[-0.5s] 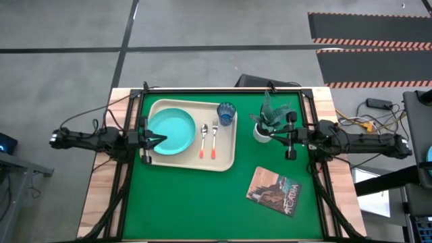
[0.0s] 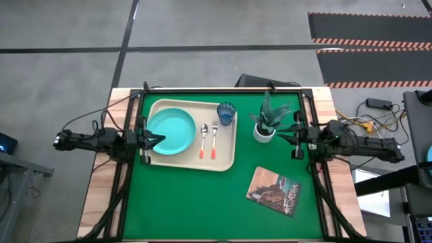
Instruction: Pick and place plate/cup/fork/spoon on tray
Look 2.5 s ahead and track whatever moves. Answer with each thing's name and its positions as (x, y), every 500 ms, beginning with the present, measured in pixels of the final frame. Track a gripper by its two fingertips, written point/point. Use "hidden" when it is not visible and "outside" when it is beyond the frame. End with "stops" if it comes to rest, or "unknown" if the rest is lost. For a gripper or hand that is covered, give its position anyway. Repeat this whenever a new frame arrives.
robot's right gripper: (273, 135)/(273, 133) (277, 138)/(277, 136) (275, 146)/(274, 144) stops

